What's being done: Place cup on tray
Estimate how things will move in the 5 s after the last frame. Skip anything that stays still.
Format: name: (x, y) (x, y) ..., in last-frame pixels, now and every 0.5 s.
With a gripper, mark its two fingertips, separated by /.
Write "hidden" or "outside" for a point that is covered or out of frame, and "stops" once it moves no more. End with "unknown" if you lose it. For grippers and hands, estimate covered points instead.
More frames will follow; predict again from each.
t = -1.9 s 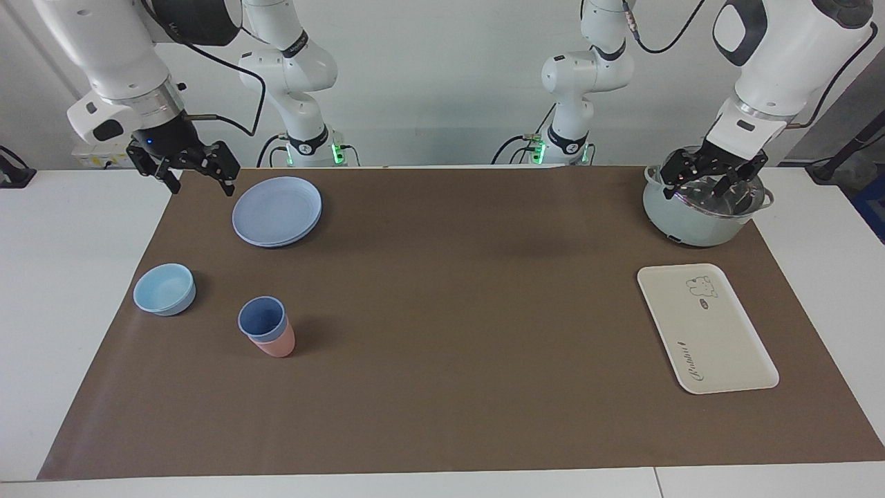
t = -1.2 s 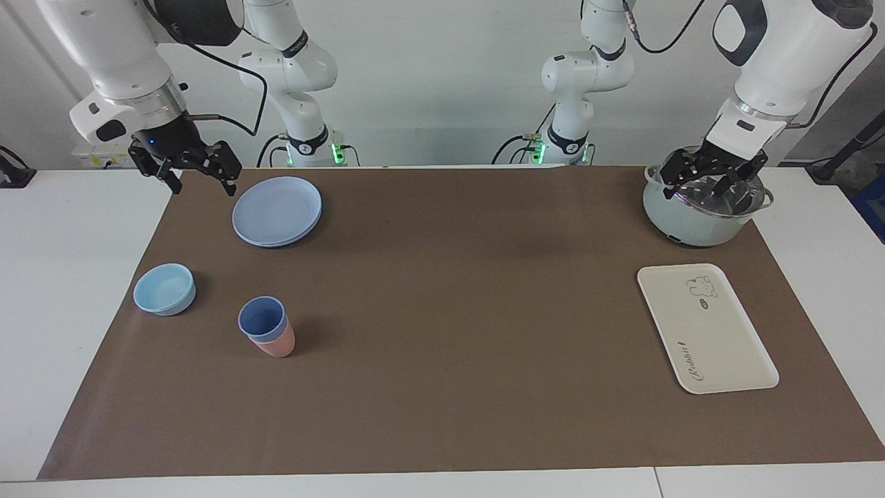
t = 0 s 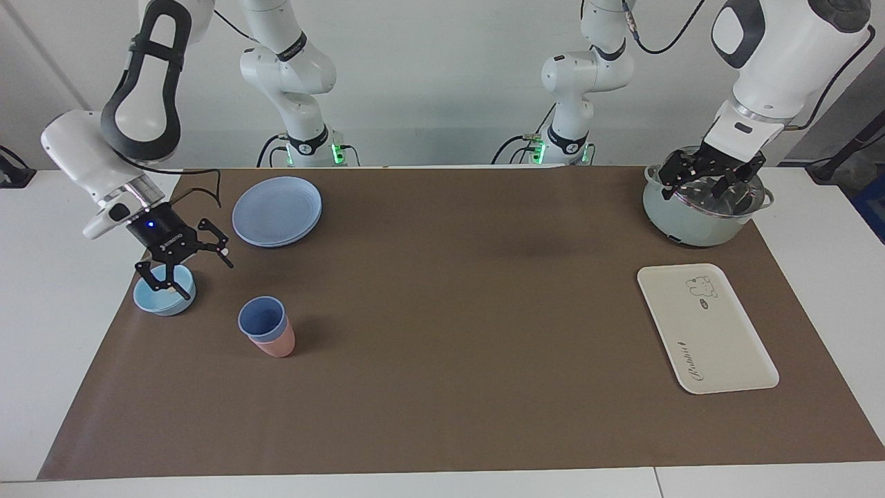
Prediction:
blue cup: (267, 324) (267, 324) (267, 324) (268, 324) (270, 325) (265, 327) (266, 330) (300, 308) (307, 294) (342, 267) (377, 241)
pink cup: (272, 333) (272, 333) (272, 333) (273, 333) (274, 333) (272, 335) (272, 338) (301, 316) (304, 303) (334, 273) (365, 244)
robot's left gripper: (669, 196)/(715, 194) (668, 196)/(714, 194) (668, 197)/(714, 195) (667, 197)/(713, 196) (666, 197)/(712, 195) (666, 198)/(711, 196) (667, 198)/(712, 196) (653, 197)/(700, 197) (618, 201)/(665, 204) (595, 199)/(640, 204) (540, 207)/(572, 215)
robot's right gripper: (192, 299)/(232, 270) (218, 323)/(255, 294) (235, 334)/(271, 307) (256, 341)/(292, 314) (255, 346)/(293, 319) (252, 349)/(290, 323) (258, 352)/(291, 330) (288, 332)/(323, 309) (290, 320)/(322, 296) (306, 289)/(333, 262) (355, 263)/(381, 238)

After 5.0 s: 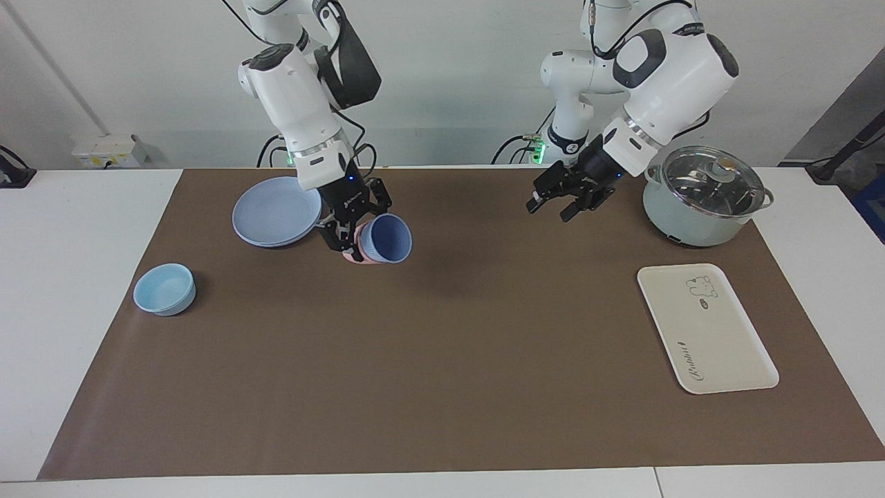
blue cup: (383, 239) (407, 224) (412, 224) (415, 224) (418, 222) (457, 224) (535, 237) (632, 254) (704, 280) (718, 301) (727, 314)
pink cup: (369, 242) (390, 225) (394, 225) (396, 225) (399, 225) (394, 229) (379, 240) (348, 261) (295, 305) (283, 331) (276, 331)
robot's left gripper: (532, 209)/(563, 218) (464, 231)/(489, 240) (430, 228)/(457, 238) (417, 220)/(434, 227) (430, 226)/(433, 227) (452, 211)/(455, 212) (529, 227)/(532, 227) (650, 251)/(654, 251) (724, 278)/(728, 278) (734, 300)/(738, 300) (745, 315)/(749, 314)
robot's right gripper: (360, 261)/(386, 236) (385, 242)/(408, 220) (391, 242)/(414, 219) (392, 242)/(415, 220) (394, 242)/(418, 220) (396, 241)/(420, 219) (380, 249)/(407, 227) (331, 279)/(366, 256) (284, 326)/(319, 299) (271, 347)/(302, 321) (262, 346)/(291, 320)

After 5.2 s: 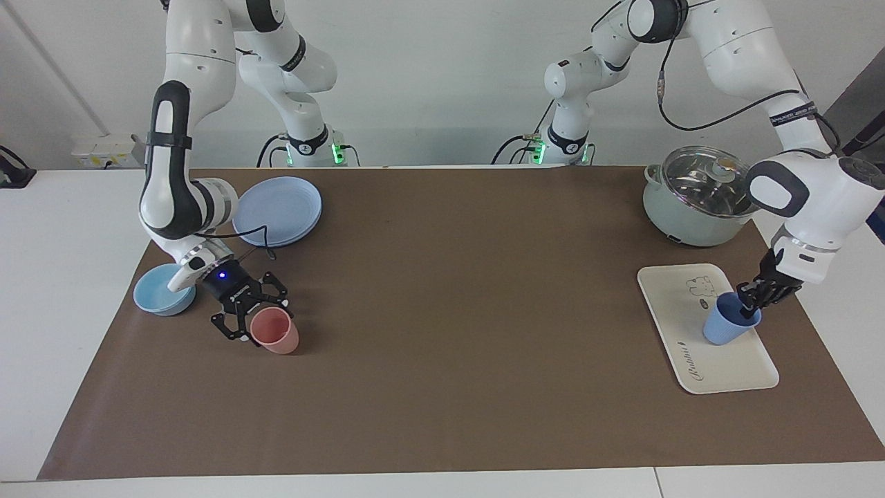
robot's left gripper: (747, 316)/(751, 315) (739, 310)/(760, 308) (704, 279)/(731, 279) (662, 239)/(693, 240) (658, 196)/(706, 198) stops
robot's right gripper: (263, 346)/(292, 320) (255, 344)/(290, 313) (243, 323)/(281, 292) (222, 295)/(262, 265) (199, 265)/(247, 246) (179, 218)/(228, 217) (158, 167)/(210, 170) (166, 174)/(217, 176) (171, 169)/(224, 170) (171, 169)/(224, 171) unknown

